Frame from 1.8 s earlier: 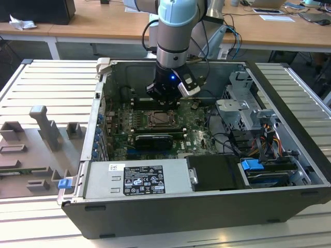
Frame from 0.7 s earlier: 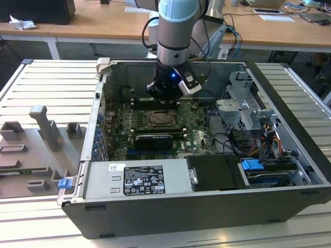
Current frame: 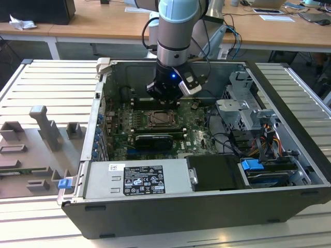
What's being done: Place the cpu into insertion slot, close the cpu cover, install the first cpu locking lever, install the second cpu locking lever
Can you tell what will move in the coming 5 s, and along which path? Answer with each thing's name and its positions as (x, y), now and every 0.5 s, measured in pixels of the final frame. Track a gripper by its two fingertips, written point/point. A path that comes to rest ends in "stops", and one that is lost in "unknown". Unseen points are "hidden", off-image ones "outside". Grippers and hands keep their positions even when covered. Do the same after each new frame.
gripper: (166, 110)/(166, 110) (166, 111)/(166, 111) (167, 112)/(166, 112) (167, 112)/(167, 112) (167, 108)/(167, 108) (167, 108)/(167, 108) (168, 112)/(168, 112) (168, 113)/(168, 113) (169, 113)/(168, 113) (169, 116)/(169, 116) (170, 120)/(170, 120)

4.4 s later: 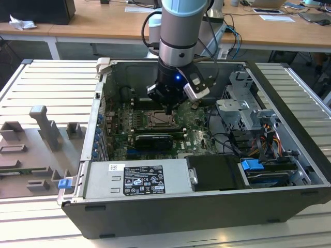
metal cpu locking lever: (162, 120) (162, 121) (162, 121) (162, 121) (161, 121) (161, 122) (161, 124) (160, 125) stops
gripper: (169, 115)/(169, 115) (170, 120)/(170, 120) (168, 121)/(168, 121) (168, 121)/(167, 121) (164, 122)/(164, 122) (160, 123)/(160, 123) (158, 124)/(157, 124) (154, 125)/(153, 125) (153, 127)/(153, 127) (151, 129)/(151, 129) (149, 129)/(149, 129)

